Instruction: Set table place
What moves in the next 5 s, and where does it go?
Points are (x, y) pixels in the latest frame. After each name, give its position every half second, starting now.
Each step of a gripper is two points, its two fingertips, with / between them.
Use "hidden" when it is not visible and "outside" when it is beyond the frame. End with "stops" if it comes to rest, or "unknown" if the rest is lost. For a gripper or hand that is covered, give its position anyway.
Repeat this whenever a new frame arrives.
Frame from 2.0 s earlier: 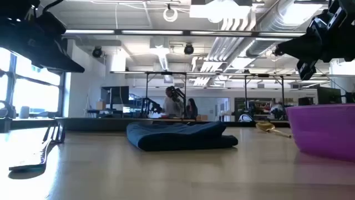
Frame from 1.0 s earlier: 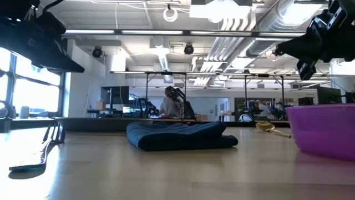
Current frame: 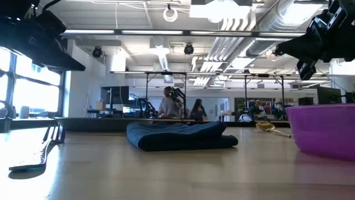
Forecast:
purple plastic bowl: (333, 132) (333, 132) (333, 132) (333, 132) (333, 132) (333, 132) (333, 132) (329, 130) (311, 122) (292, 113) (250, 76)
robot's left gripper: (84, 69)/(84, 69) (87, 65)/(87, 65) (90, 66)/(90, 66) (90, 66)/(90, 66) (93, 60)/(93, 60) (103, 43)/(103, 43) (131, 21)/(131, 21) (144, 21)/(143, 20) (144, 21)/(143, 20) (136, 25)/(134, 24) (148, 20)/(143, 20)
robot's right gripper: (277, 48)/(277, 48) (277, 48)/(277, 48) (273, 51)/(273, 51) (273, 50)/(273, 50) (265, 40)/(265, 41) (279, 47)/(279, 47) (317, 61)/(319, 64) (332, 98)/(337, 105) (334, 125)/(334, 126) (285, 106)/(285, 106) (244, 73)/(244, 73)

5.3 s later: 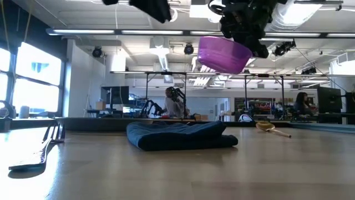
purple plastic bowl: (224, 54) (224, 48) (216, 52) (211, 51) (207, 50) (202, 48) (202, 41) (193, 43) (155, 67) (117, 91) (109, 108)
robot's left gripper: (171, 20)/(166, 21) (193, 12)/(188, 14) (195, 28)/(188, 31) (196, 32)/(182, 37) (186, 49)/(174, 52) (180, 46)/(180, 46) (182, 43)/(182, 43) (172, 45)/(172, 45) (152, 44)/(152, 44) (107, 87)/(107, 87) (103, 108)/(103, 108)
robot's right gripper: (232, 64)/(232, 64) (230, 58)/(230, 58) (222, 61)/(222, 61) (210, 63)/(210, 63) (208, 63)/(208, 63) (207, 60)/(207, 60) (211, 40)/(214, 46) (230, 36)/(233, 40) (265, 18)/(270, 22) (270, 22)/(276, 25) (249, 43)/(255, 48)

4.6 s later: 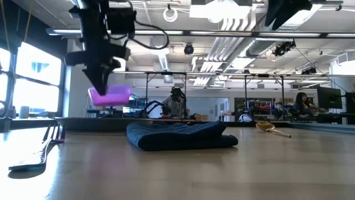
purple plastic bowl: (109, 96) (109, 109) (106, 116) stops
folded dark blue napkin: (180, 136) (180, 136) (180, 136) (180, 136) (180, 136) (180, 136) (179, 136) (274, 150) (326, 147) (339, 144) (339, 144)
robot's left gripper: (103, 96)/(103, 96) (102, 111)/(102, 111) (98, 119)/(97, 119) (107, 104)/(101, 104) (106, 40)/(102, 40) (89, 24)/(86, 24) (87, 25)/(83, 25) (87, 25)/(83, 25) (87, 25)/(82, 23) (87, 24)/(81, 21) (86, 23)/(80, 20)
robot's right gripper: (265, 27)/(271, 31) (249, 44)/(256, 49) (246, 42)/(252, 47) (244, 42)/(250, 47) (197, 75)/(197, 75) (158, 111)/(158, 111) (166, 140)/(166, 140) (251, 150)/(251, 150) outside outside outside

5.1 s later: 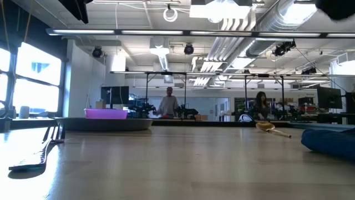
folded dark blue napkin: (339, 144) (337, 144) (349, 134) (350, 134) (351, 133) (348, 134) stops
robot's left gripper: (86, 23)/(80, 20) (86, 23)/(80, 20) (87, 23)/(81, 20) (87, 23)/(81, 20) (87, 23)/(81, 20) (87, 23)/(81, 20) (86, 27)/(83, 26) (100, 61)/(100, 61) (103, 86)/(103, 86) (101, 108)/(101, 108) (91, 113)/(91, 113)
robot's right gripper: outside outside outside outside outside outside outside (242, 51)/(242, 51) (199, 59)/(199, 59) (195, 60)/(195, 60) (206, 46)/(206, 46)

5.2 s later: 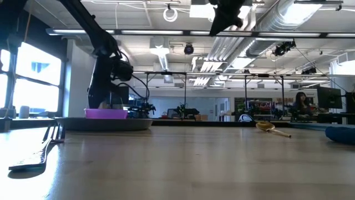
purple plastic bowl: (106, 116) (118, 116) (130, 116) (134, 116) (137, 116) (138, 116) (161, 117) (177, 117) stops
gray round plate: (104, 124) (117, 126) (130, 127) (133, 128) (136, 128) (138, 128) (164, 128) (181, 127) stops
robot's left gripper: (92, 116)/(92, 116) (92, 122)/(92, 122) (119, 126)/(119, 126) (126, 81)/(126, 81) (106, 24)/(106, 24) (101, 26)/(101, 26) (101, 26)/(101, 26) (101, 26)/(101, 26) (99, 53)/(99, 53) (81, 95)/(81, 95) (47, 108)/(42, 106)
robot's right gripper: (210, 36)/(210, 36) (217, 30)/(217, 30) (217, 30)/(217, 30) (215, 68)/(215, 68) (188, 104)/(188, 104) (186, 130)/(186, 130) (205, 131)/(205, 131) (214, 119)/(214, 119) (217, 53)/(217, 53) (220, 48)/(220, 48) (221, 48)/(221, 48)

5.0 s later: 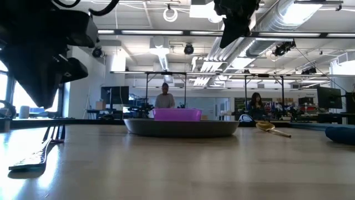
silver metal fork: (40, 150) (40, 150) (40, 150) (40, 150) (40, 150) (40, 150) (37, 149) (69, 123) (110, 93) (91, 110) (90, 128)
robot's left gripper: (47, 108)/(42, 106) (57, 122)/(41, 120) (73, 123)/(58, 116) (73, 123)/(57, 114) (67, 134)/(50, 126) (64, 137)/(45, 128) (60, 132)/(58, 131) (39, 109)/(39, 109) (102, 66)/(102, 66) (100, 89)/(100, 89) (107, 123)/(107, 123)

